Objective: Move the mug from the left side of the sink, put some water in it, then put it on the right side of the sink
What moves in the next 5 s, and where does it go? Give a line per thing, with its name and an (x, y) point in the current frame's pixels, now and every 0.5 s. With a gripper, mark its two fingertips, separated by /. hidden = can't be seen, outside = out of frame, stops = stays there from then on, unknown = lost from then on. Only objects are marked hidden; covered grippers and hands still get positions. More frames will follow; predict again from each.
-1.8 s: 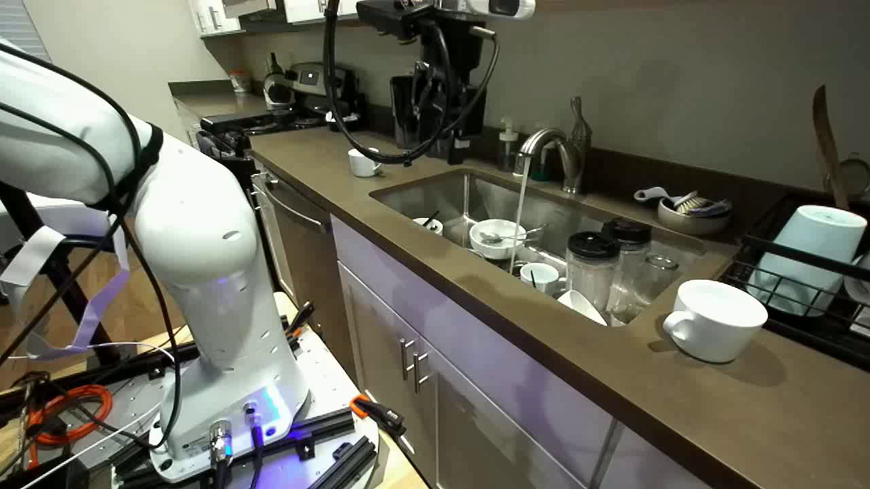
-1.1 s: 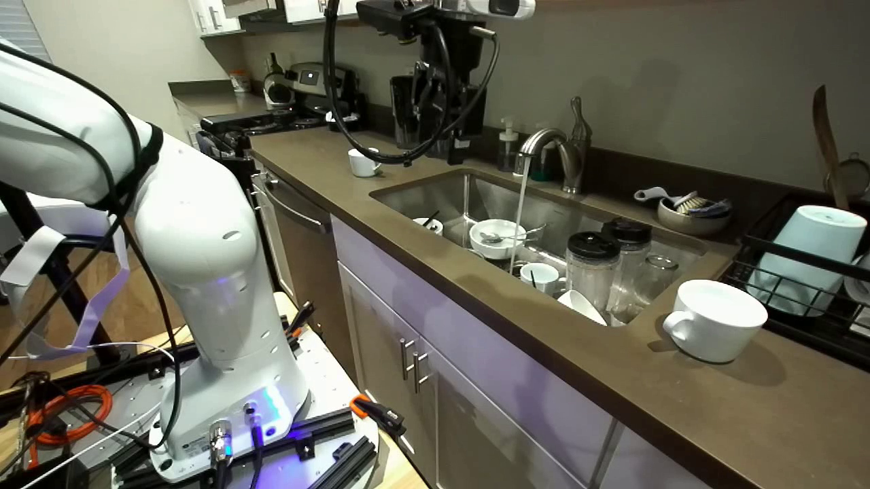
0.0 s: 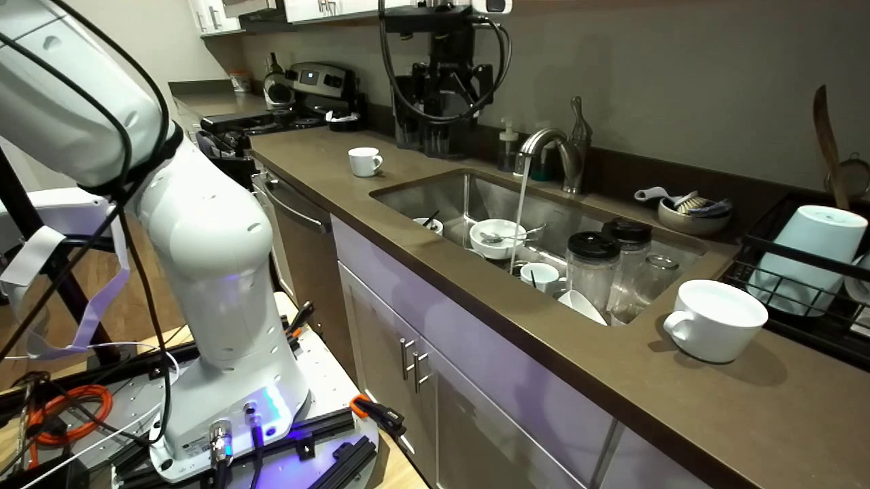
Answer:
gripper: (471, 132)/(431, 127) (473, 126)/(432, 125) (468, 128)/(428, 128) (444, 134)/(407, 136) (437, 147)/(405, 152) (441, 150)/(417, 158) (442, 154)/(422, 161) (436, 163)/(415, 166) (414, 159)/(391, 162) stops

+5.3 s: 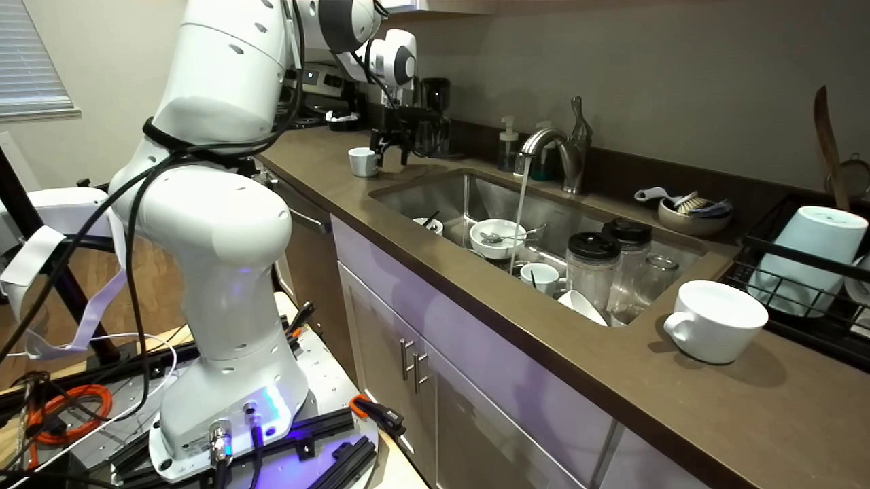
gripper: (404, 165)/(381, 166) (394, 164)/(372, 165) (396, 163)/(375, 166) (393, 165)/(373, 167) (389, 168)/(374, 169) (386, 168)/(372, 170) (378, 170)/(374, 171) (376, 170)/(372, 171) (371, 165)/(367, 165) (373, 157)/(369, 157) (385, 158)/(380, 158)

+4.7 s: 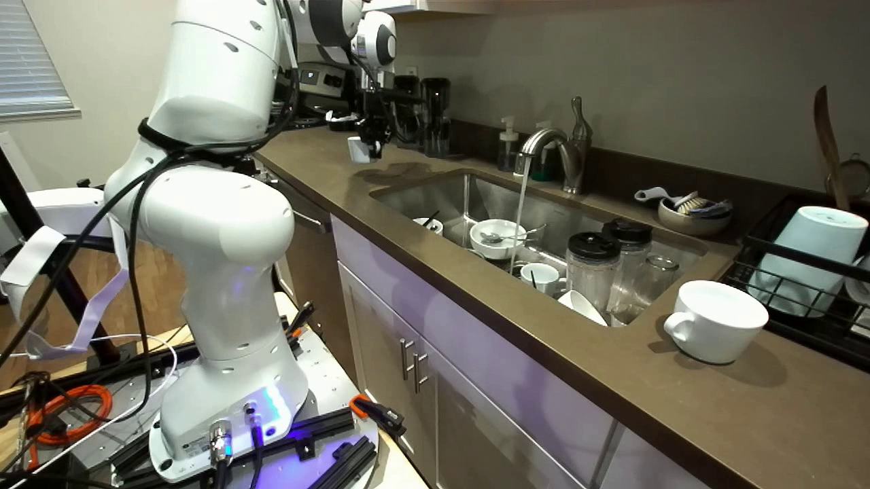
small white mug: (363, 149) (373, 153) (382, 157) (395, 161) (400, 163) (427, 164) (457, 165) (474, 178) (478, 183) (478, 187) (480, 191)
gripper: (379, 158)/(375, 158) (385, 159)/(381, 159) (393, 169)/(388, 169) (406, 176)/(400, 176) (410, 177)/(404, 177) (429, 177)/(423, 177) (465, 174)/(458, 173) (475, 192)/(469, 190) (478, 197)/(472, 195) stops

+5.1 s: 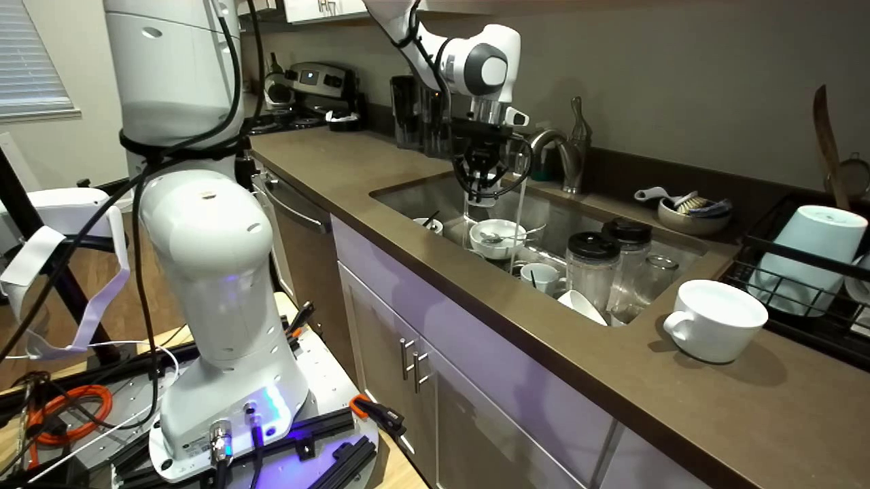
small white mug: (480, 192) (480, 194) (482, 200) (483, 202) (483, 202) (483, 202) (484, 201) (497, 202) (504, 204) stops
gripper: (478, 202)/(472, 201) (477, 206)/(472, 205) (482, 215)/(476, 214) (484, 219)/(478, 217) (485, 219)/(479, 217) (485, 219)/(480, 217) (489, 219)/(483, 217) (501, 221)/(495, 219) stops

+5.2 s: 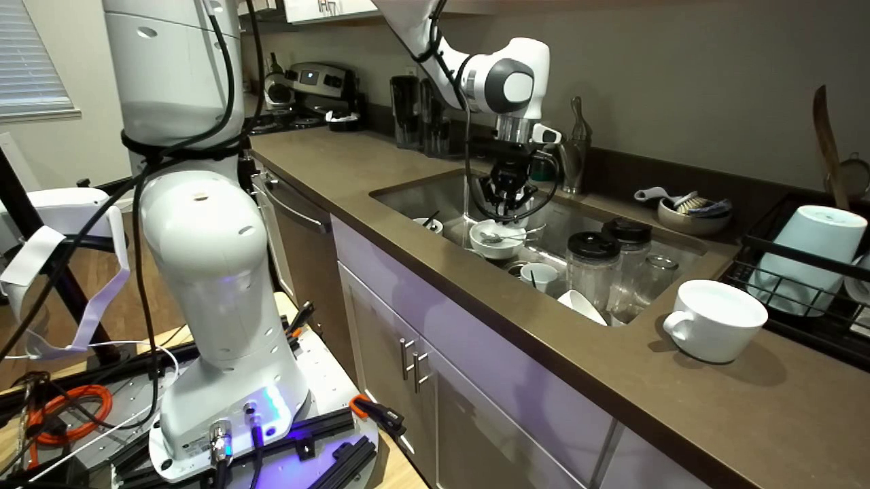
gripper: (505, 224)/(499, 222) (505, 224)/(499, 222) (505, 224)/(499, 223) (495, 234)/(490, 232) (483, 233)/(478, 231) (495, 238)/(490, 237) (491, 236)/(485, 235) (489, 235)/(484, 236) (493, 227)/(488, 227) (485, 223)/(480, 222) (475, 226)/(469, 223)

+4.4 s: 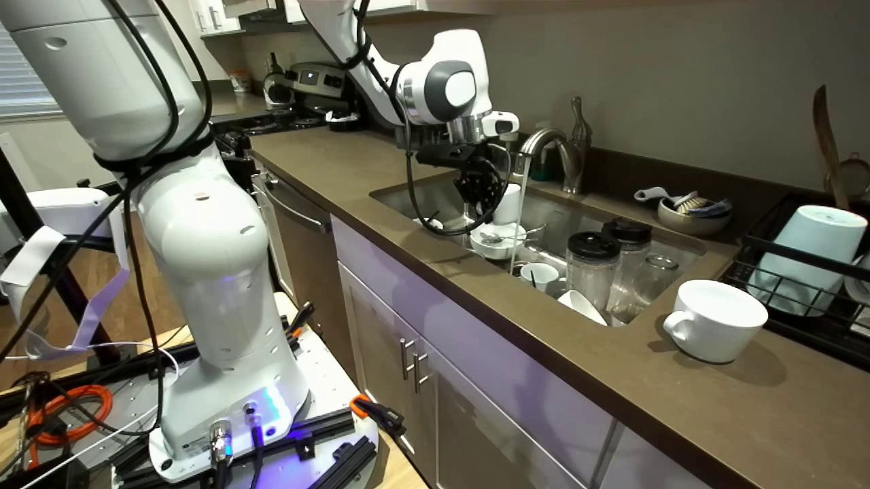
small white mug: (502, 202) (497, 207) (493, 211) (496, 213) (505, 212) (508, 212) (508, 212) (510, 213) (515, 220) (529, 226) (548, 223)
gripper: (489, 222)/(483, 221) (474, 226)/(469, 223) (475, 226)/(469, 223) (482, 233)/(476, 230) (485, 229)/(480, 225) (485, 231)/(480, 228) (485, 231)/(480, 228) (485, 232)/(480, 228) (491, 240)/(486, 236) (503, 247)/(498, 242) (520, 243)/(515, 239)

